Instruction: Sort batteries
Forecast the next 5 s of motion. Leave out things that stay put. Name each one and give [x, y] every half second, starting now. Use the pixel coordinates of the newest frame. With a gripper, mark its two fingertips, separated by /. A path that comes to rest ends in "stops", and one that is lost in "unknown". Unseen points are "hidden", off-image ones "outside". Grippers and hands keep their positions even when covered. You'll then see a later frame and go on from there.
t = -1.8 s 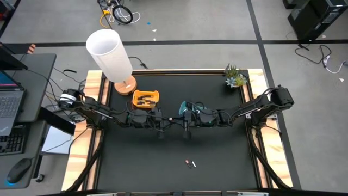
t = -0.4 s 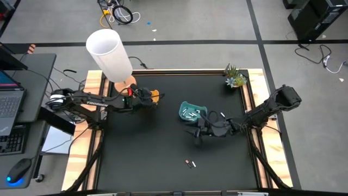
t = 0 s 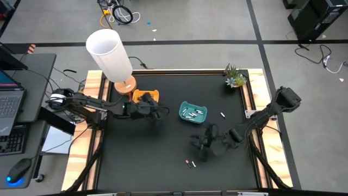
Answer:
left gripper: [168, 114]/[167, 110] [172, 139]/[172, 136] [179, 161]/[181, 157] [183, 165]/[187, 160] [185, 167]/[189, 162] [186, 166]/[191, 162] [187, 165]/[190, 163] [187, 165]/[190, 163] [182, 161]/[185, 158] [174, 149]/[176, 147] [164, 132]/[166, 130]
right gripper: [190, 143]/[191, 134] [191, 144]/[195, 136] [191, 140]/[196, 134] [198, 137]/[202, 131] [199, 134]/[204, 129] [198, 131]/[203, 126] stops

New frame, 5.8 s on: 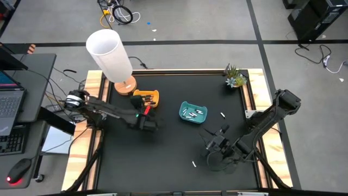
silver and black battery: [222, 115] hidden hidden hidden hidden hidden hidden [195, 114] stops
left gripper: [148, 103]/[150, 102] [151, 113]/[152, 111] [154, 123]/[155, 119] [158, 133]/[157, 128] [158, 134]/[157, 128] [159, 135]/[159, 129] [165, 142]/[165, 135] [178, 153]/[180, 145] [189, 164]/[194, 158] [191, 165]/[196, 161] [192, 161]/[195, 160]
right gripper: [198, 132]/[203, 127] [205, 127]/[210, 122] [212, 122]/[217, 117] [219, 117]/[223, 113] [216, 114]/[219, 111] [210, 112]/[212, 110] [195, 114]/[198, 110] [196, 117]/[199, 111] [199, 126]/[202, 121] [209, 127]/[211, 122] [210, 126]/[212, 121]

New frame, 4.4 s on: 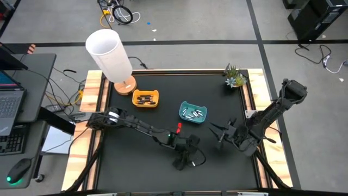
small white battery: [194, 164] [193, 164] [196, 147] hidden hidden hidden [192, 116] [192, 116] [192, 116] [199, 110] [200, 108]
silver and black battery: [195, 114] [195, 114] [195, 114] [195, 114] [195, 114] [195, 114] [195, 114] [195, 114] [195, 113] [202, 108] [204, 105]
teal basket: [193, 112] [193, 112] [193, 112] [193, 112] [193, 112] [193, 112] [193, 112] [193, 112] [193, 112] [200, 106] [201, 104]
left gripper: [190, 165]/[196, 161] [191, 164]/[195, 163] [195, 148]/[198, 146] [193, 118]/[195, 117] [188, 108]/[190, 106] [188, 108]/[190, 106] [187, 109]/[191, 103] [184, 110]/[185, 105] [179, 109]/[181, 104] stops
right gripper: [209, 127]/[210, 122] [210, 126]/[212, 121] [211, 126]/[213, 121] [215, 130]/[217, 124] [215, 112]/[218, 107] [221, 110]/[223, 105] [235, 118]/[236, 112] [228, 117]/[229, 112] [202, 112]/[202, 108] [198, 104]/[200, 100] [200, 101]/[202, 95]

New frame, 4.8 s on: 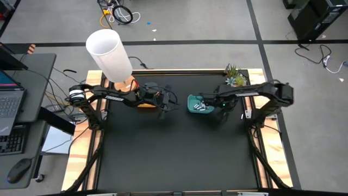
left gripper: [179, 109]/[180, 105] [178, 109]/[179, 105] [187, 112]/[188, 107] [196, 114]/[197, 109] [203, 117]/[204, 112] [203, 124]/[203, 119] [191, 129]/[191, 124] [186, 132]/[186, 127] stops
right gripper: [196, 100]/[199, 94] [206, 102]/[207, 97] [216, 106]/[218, 101] [227, 109]/[229, 104] [236, 115]/[238, 109] [240, 122]/[242, 116] [240, 123]/[242, 118] [240, 123]/[241, 118] [237, 125]/[238, 119] [206, 130]/[206, 125] [204, 127]/[204, 124]

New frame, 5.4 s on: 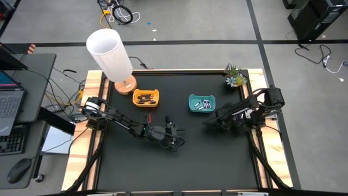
left gripper: [185, 134]/[185, 129] [185, 135]/[185, 130] [185, 136]/[185, 131] [184, 136]/[184, 131] [184, 136]/[184, 131] [187, 135]/[187, 130] [204, 126]/[204, 121] [222, 117]/[222, 112] [224, 119]/[224, 114] [220, 125]/[220, 120] [187, 133]/[187, 129]
right gripper: [202, 126]/[202, 122] [204, 121]/[205, 118] [204, 118]/[204, 115] [201, 114]/[202, 111] [198, 113]/[199, 109] [197, 117]/[197, 114] [203, 111]/[204, 107] [210, 106]/[212, 101] [214, 101]/[217, 96] [218, 97]/[221, 92] [212, 101]/[213, 97]

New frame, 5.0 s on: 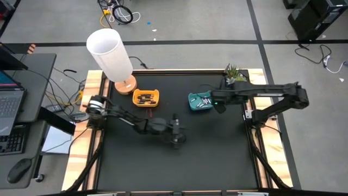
left gripper: [188, 133]/[189, 128] [167, 135]/[167, 130] [162, 137]/[163, 132] stops
right gripper: [213, 101]/[215, 96] [193, 106]/[194, 101] [192, 123]/[193, 119] [198, 123]/[198, 121] [200, 118]/[201, 115] [199, 111]/[200, 108] [199, 108]/[200, 104] [193, 109]/[194, 106] [186, 111]/[187, 109] [190, 121]/[192, 113] [207, 127]/[209, 120]

